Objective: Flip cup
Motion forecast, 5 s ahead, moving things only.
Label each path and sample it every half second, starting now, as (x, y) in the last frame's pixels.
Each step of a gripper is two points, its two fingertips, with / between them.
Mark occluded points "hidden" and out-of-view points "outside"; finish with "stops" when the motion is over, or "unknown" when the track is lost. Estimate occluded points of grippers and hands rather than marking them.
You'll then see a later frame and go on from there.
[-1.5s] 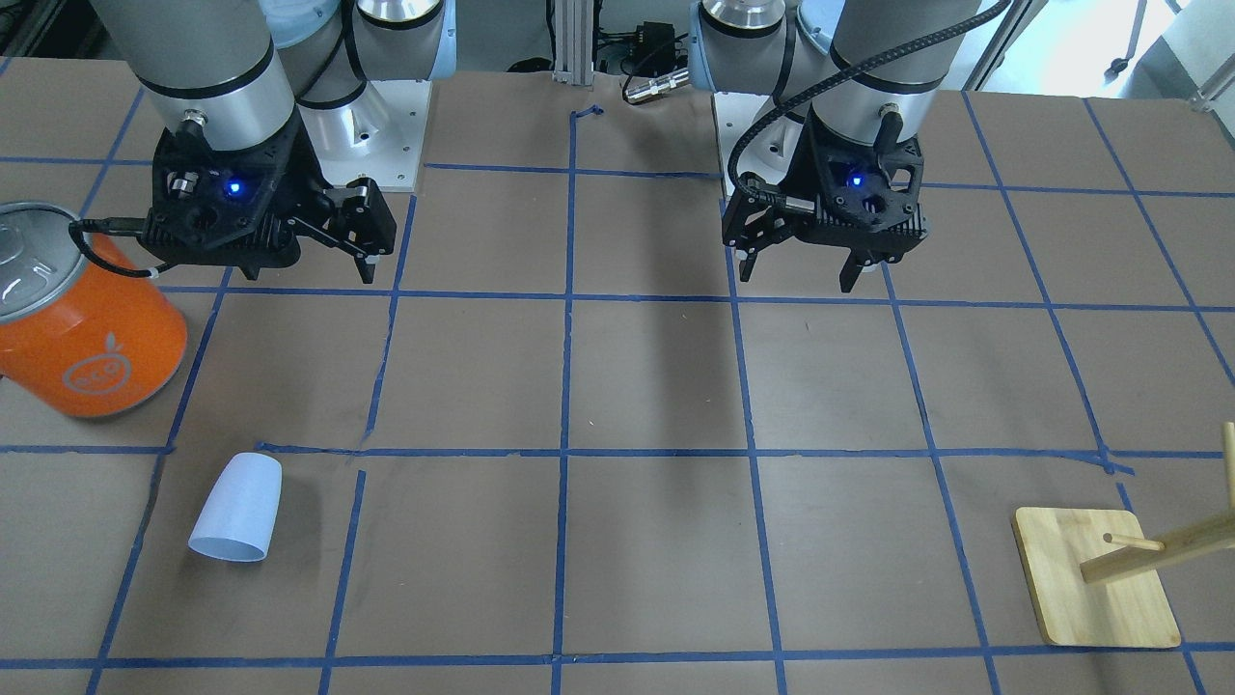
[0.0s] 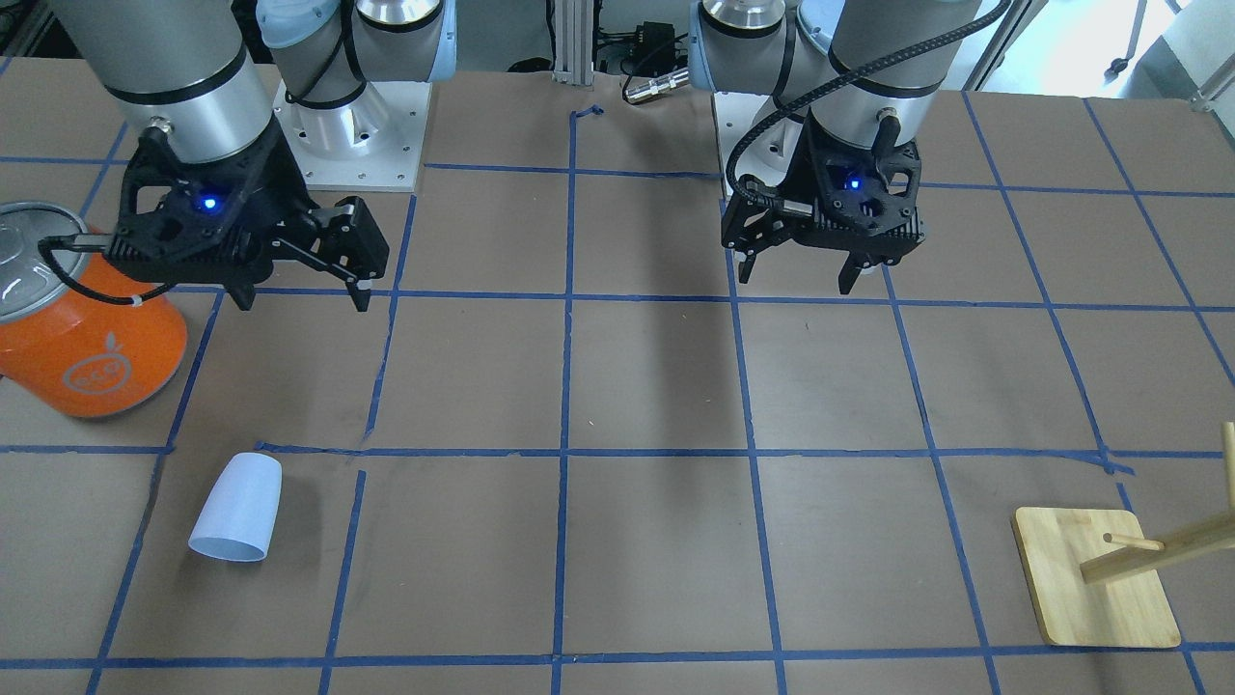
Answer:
light blue cup: (237, 508) (237, 508) (237, 508) (237, 508) (237, 508) (238, 508) (239, 508) (240, 507) (244, 502) (248, 498) (268, 489)
robot's right gripper: (359, 306)/(255, 304) (228, 431)/(130, 415) (220, 504)/(130, 497) (245, 516)/(161, 511) (255, 522)/(173, 519) (268, 518)/(189, 517) (273, 533)/(195, 532) (281, 528)/(204, 527) (272, 527)/(224, 526) (262, 522)/(241, 524) (284, 502)/(262, 511)

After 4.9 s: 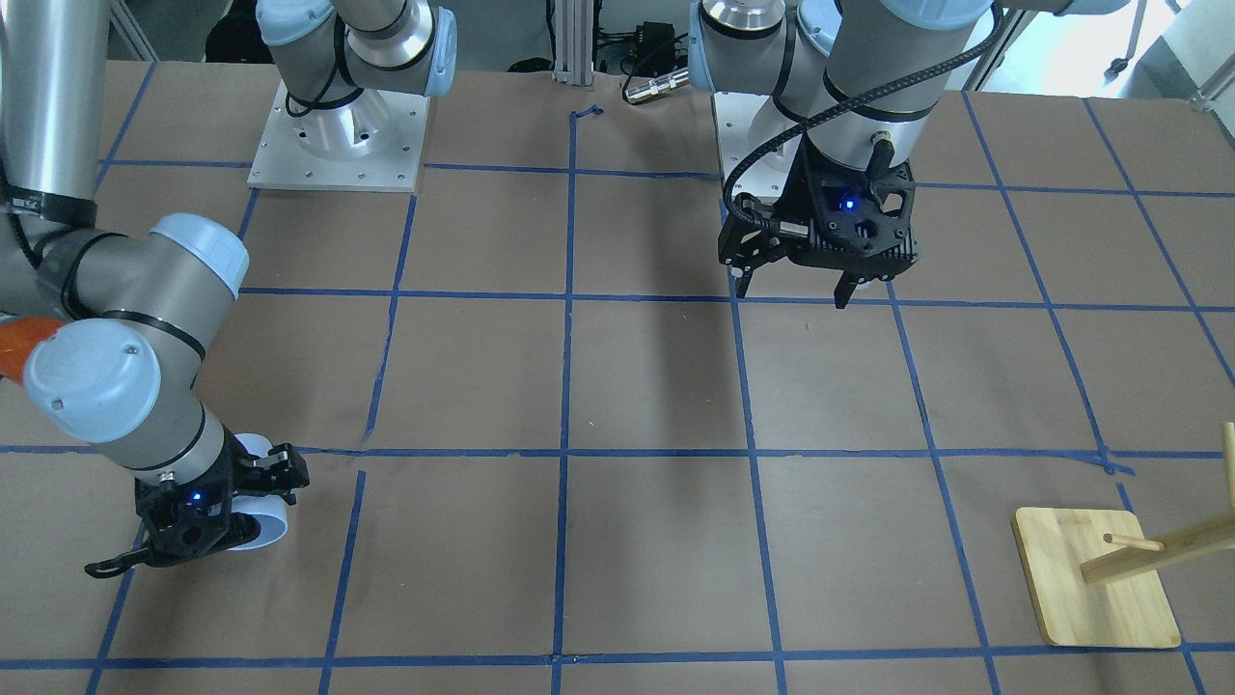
light blue cup: (251, 494) (321, 472) (392, 450) (452, 435) (485, 435) (518, 436) (564, 444) (589, 448) (608, 451) (614, 452) (626, 452)
robot's right gripper: (271, 508)/(249, 515) (350, 488)/(331, 500) (443, 446)/(428, 462) (468, 419)/(458, 437) (492, 423)/(487, 442) (532, 431)/(532, 450) (583, 447)/(584, 466) (608, 447)/(609, 465) (624, 452)/(625, 470) (630, 450)/(631, 468) (641, 448)/(642, 468)

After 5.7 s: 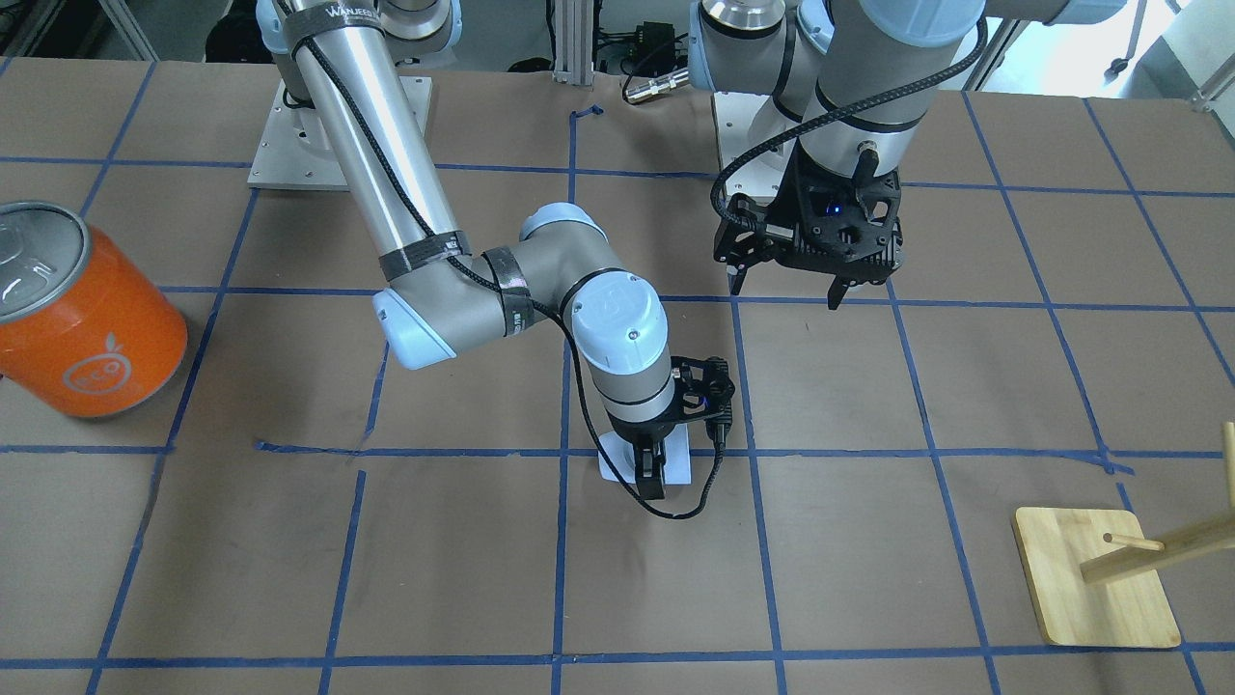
robot's left gripper: (827, 303)/(739, 291) (826, 304)/(738, 291) (826, 304)/(738, 292) (826, 304)/(738, 291) (827, 304)/(739, 291) (826, 304)/(738, 292) (824, 305)/(736, 293) (820, 311)/(734, 296) (813, 358)/(731, 331) (764, 434)/(694, 401) (741, 454)/(679, 422)
robot's right gripper: (655, 435)/(657, 476) (662, 419)/(663, 483) (654, 423)/(652, 489) (618, 421)/(603, 492) (541, 382)/(502, 456) (433, 306)/(360, 371) (342, 223)/(232, 254) (320, 242)/(205, 241) (327, 266)/(214, 265) stops

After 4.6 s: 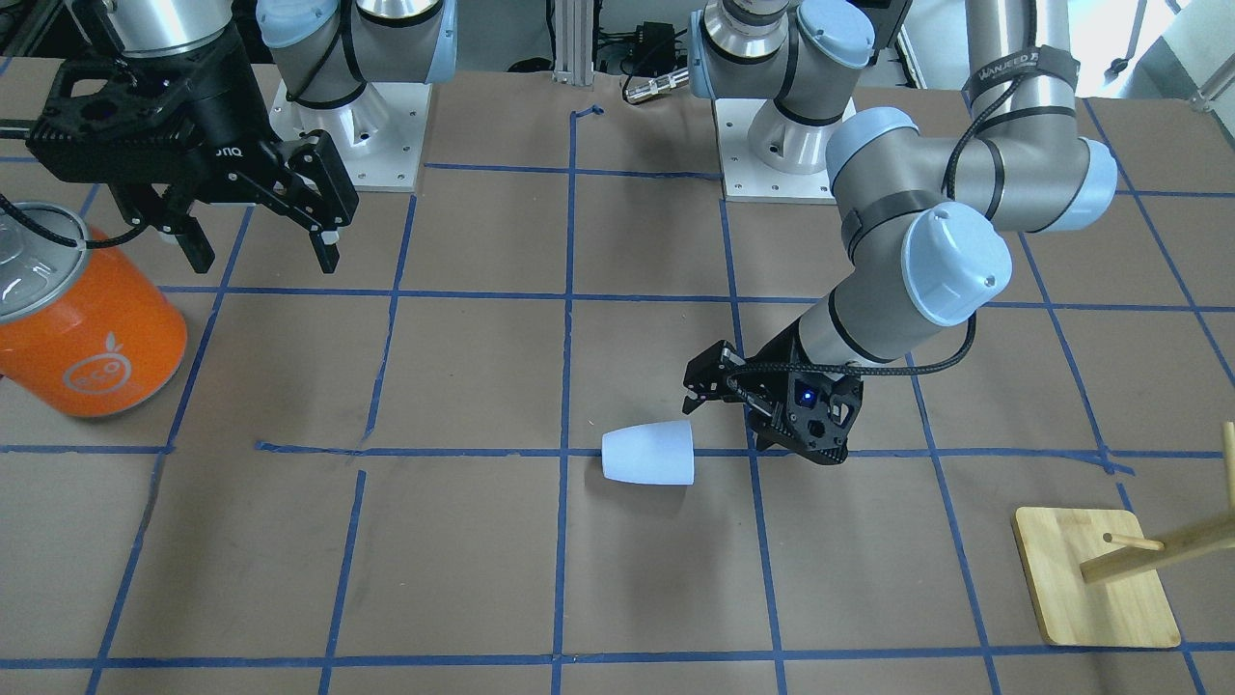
light blue cup: (648, 454) (648, 454) (648, 454) (651, 455) (655, 459) (670, 463) (765, 476) (859, 489) (923, 515) (931, 547) (917, 555)
robot's left gripper: (757, 440)/(689, 407) (738, 457)/(677, 426) (709, 459)/(653, 431) (681, 456)/(636, 434) (657, 457)/(638, 448) (645, 450)/(642, 448) (703, 454)/(699, 453) (847, 467)/(841, 466) (911, 500)/(906, 499) (903, 536)/(898, 535) (891, 553)/(886, 553)
robot's right gripper: (328, 269)/(215, 269) (336, 269)/(223, 270) (348, 268)/(236, 270) (350, 268)/(238, 270) (352, 269)/(242, 271) (353, 270)/(242, 272) (355, 267)/(244, 270) (369, 261)/(260, 264) stops

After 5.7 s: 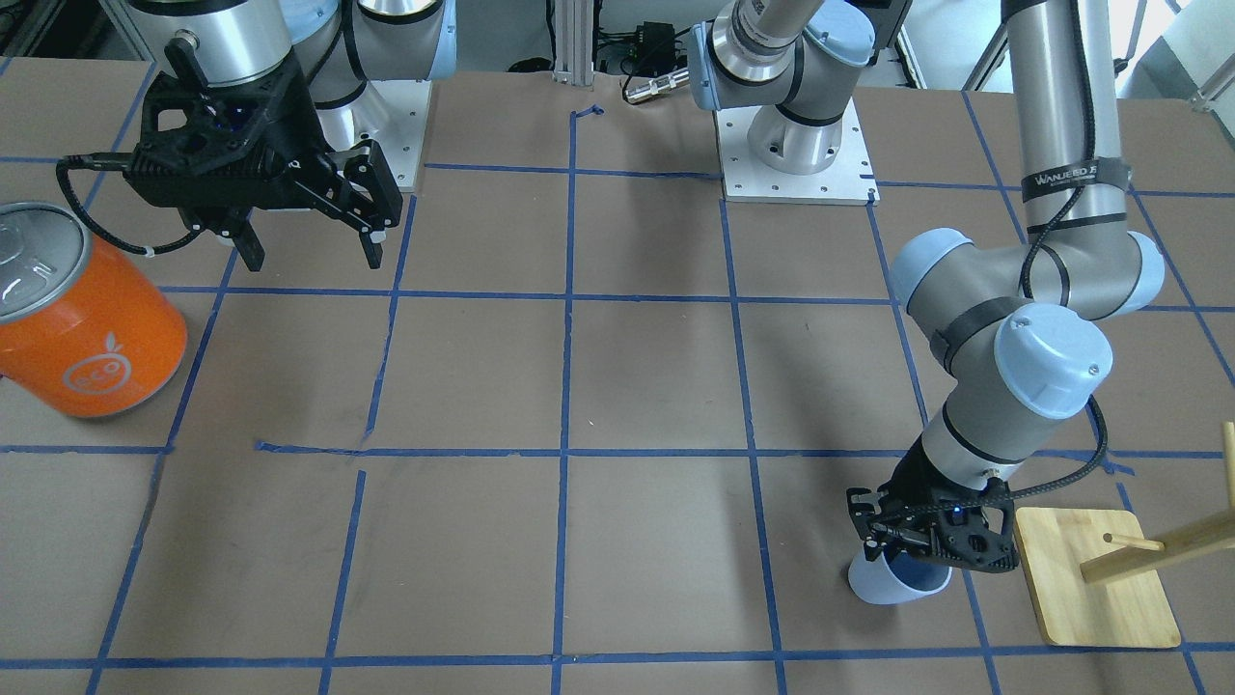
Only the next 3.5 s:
robot's left gripper: (880, 555)/(871, 554) (893, 560)/(845, 551) (954, 524)/(871, 511) (944, 364)/(853, 353) (920, 236)/(825, 227) (912, 234)/(818, 226) (912, 236)/(819, 236) (910, 236)/(820, 239)

